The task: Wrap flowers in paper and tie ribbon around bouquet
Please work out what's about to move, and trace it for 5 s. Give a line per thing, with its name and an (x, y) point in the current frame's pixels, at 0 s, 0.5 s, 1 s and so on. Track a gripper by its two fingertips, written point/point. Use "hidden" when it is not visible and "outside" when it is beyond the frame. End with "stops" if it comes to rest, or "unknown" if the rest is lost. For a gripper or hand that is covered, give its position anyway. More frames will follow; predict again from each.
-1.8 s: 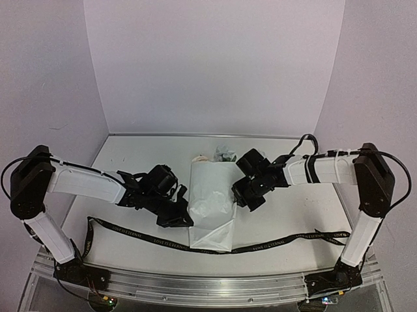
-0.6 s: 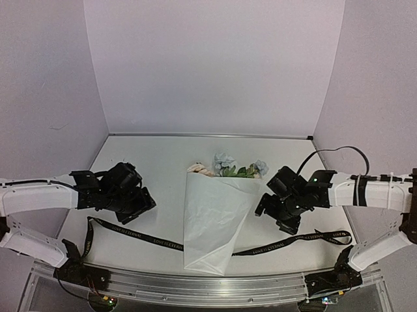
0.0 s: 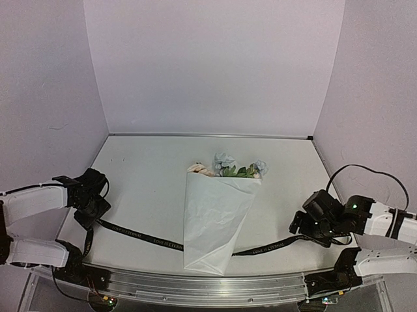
paper-wrapped flower bouquet: (216, 212) (216, 212) (216, 212) (216, 212) (216, 212) (216, 212) (216, 211) (214, 210) (211, 208) (206, 207) (205, 206)
black printed ribbon: (215, 252) (216, 252) (216, 251) (216, 251) (216, 250) (217, 242) (218, 236) (220, 233) (218, 230) (212, 227) (212, 226)
left gripper: (88, 229)/(108, 208) (91, 223)/(105, 209) (95, 217)/(102, 210) (98, 213)/(100, 211) (99, 211)/(102, 209) (106, 197)/(109, 195) (107, 190)/(110, 188) (106, 189)/(109, 187) (108, 188)/(110, 186) (111, 187)/(114, 185) (116, 170)/(118, 167)
right gripper: (291, 232)/(317, 244) (292, 234)/(309, 242) (293, 235)/(301, 240) (293, 236)/(297, 238) (294, 235)/(298, 237) (297, 224)/(300, 226) (293, 208)/(296, 210) (280, 199)/(283, 202) (261, 193)/(265, 195) (242, 183)/(245, 186) (253, 187)/(257, 189)

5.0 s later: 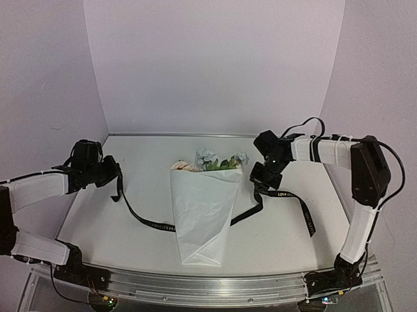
black printed ribbon: (212, 226) (232, 215) (240, 216) (240, 216) (237, 216) (231, 218) stops
left gripper: (117, 167)/(119, 164) (248, 184)/(251, 181) (261, 203)/(264, 201) (247, 196)/(249, 193) (217, 183)/(219, 180) (189, 196)/(191, 193) (189, 196)/(190, 193) (188, 199)/(189, 196) (188, 200)/(188, 198) (185, 202)/(186, 199) (183, 205)/(185, 202)
right gripper: (255, 188)/(259, 190) (270, 204)/(274, 205) (267, 193)/(270, 195) (252, 181)/(254, 184) (238, 177)/(244, 180) (249, 202)/(270, 204) (240, 194)/(261, 201) (261, 197)/(284, 207) (270, 201)/(281, 206) (272, 202)/(278, 205) (269, 193)/(272, 195)

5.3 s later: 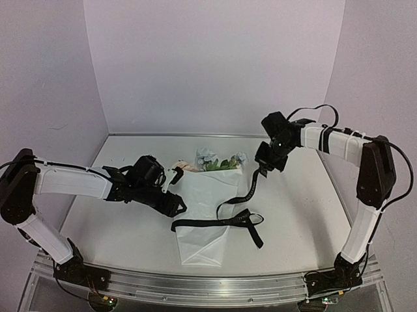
black printed ribbon: (229, 216) (229, 199) (227, 199) (224, 205) (223, 211) (222, 215) (221, 218) (219, 219) (218, 220) (217, 219) (215, 218)
left gripper: (184, 211)/(186, 208) (175, 230)/(189, 219) (178, 233)/(193, 226) (182, 222)/(187, 218) (184, 211)/(188, 208) (183, 211)/(187, 208) (183, 211)/(187, 207) (185, 210)/(187, 207) (183, 207)/(185, 204) (175, 203)/(176, 200) (174, 211)/(176, 207)
right gripper: (259, 169)/(263, 172) (239, 106)/(241, 110) (226, 111)/(228, 114) (219, 136)/(221, 139) (202, 174)/(204, 177) (198, 205)/(201, 208) (200, 218)/(203, 220) (205, 219)/(209, 222) (205, 219)/(209, 222) (197, 217)/(201, 220) (189, 215)/(193, 218)

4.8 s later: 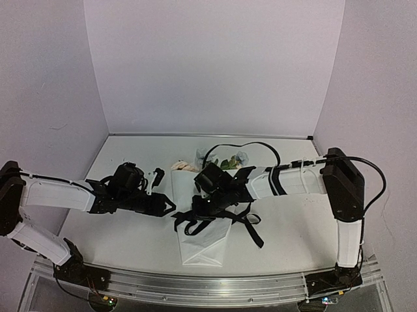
black printed ribbon: (215, 218) (215, 218) (214, 216) (214, 215) (213, 215) (212, 213) (211, 211) (209, 210) stops
left gripper: (175, 209)/(176, 206) (173, 214)/(175, 210) (175, 221)/(174, 213) (174, 217)/(174, 212) (171, 210)/(171, 207) (154, 191)/(155, 188) (146, 189)/(147, 186) (141, 188)/(141, 184) (137, 186)/(138, 183) (137, 186)/(138, 183) (131, 187)/(132, 185)
right gripper: (190, 215)/(194, 218) (188, 215)/(192, 217) (188, 211)/(192, 214) (188, 210)/(196, 215) (194, 209)/(204, 216) (220, 215)/(235, 222) (252, 235)/(268, 234) (254, 230)/(270, 229) (254, 229)/(268, 228) (255, 238)/(263, 239) (266, 237)/(271, 239)

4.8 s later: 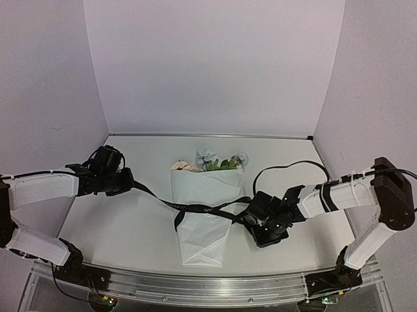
black printed ribbon: (208, 210) (207, 209) (205, 209) (202, 211) (201, 212) stops
left gripper: (137, 186)/(137, 183) (123, 190)/(124, 187) (107, 195)/(109, 193) (95, 200)/(97, 197) (86, 199)/(101, 187) (128, 189)/(139, 176) (147, 206)/(165, 196) (150, 221)/(170, 213) (162, 216)/(168, 212) (167, 210)/(170, 206) (169, 204)/(172, 201)
right gripper: (255, 243)/(261, 246) (281, 227)/(286, 229) (300, 211)/(305, 213) (307, 202)/(311, 204) (304, 208)/(318, 209) (265, 217)/(278, 223) (241, 224)/(255, 235) (234, 222)/(248, 233) (234, 220)/(240, 225) (237, 214)/(240, 218) (240, 207)/(242, 211)

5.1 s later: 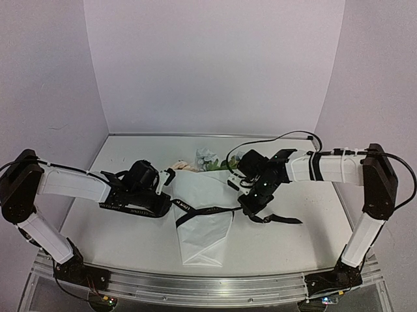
paper-wrapped flower bouquet: (205, 206) (210, 201) (206, 189) (206, 194) (209, 198) (213, 200) (217, 202) (215, 204) (212, 205) stops
black printed ribbon: (199, 211) (201, 212) (199, 206) (203, 213) (205, 218) (205, 219) (205, 220) (207, 222) (211, 223) stops
left gripper: (169, 204)/(172, 201) (162, 200)/(164, 197) (137, 198)/(138, 196) (126, 202)/(128, 199) (123, 203)/(125, 200) (129, 199)/(131, 197) (136, 196)/(138, 193) (141, 196)/(142, 193) (151, 196)/(152, 192) (157, 190)/(158, 187) (151, 182)/(152, 178)
right gripper: (241, 207)/(244, 210) (252, 209)/(255, 211) (269, 209)/(272, 212) (283, 220)/(286, 222) (289, 229)/(294, 231) (288, 235)/(295, 238) (287, 242)/(296, 245) (255, 248)/(266, 251) (232, 244)/(245, 251) (217, 230)/(231, 240) (193, 215)/(208, 226)

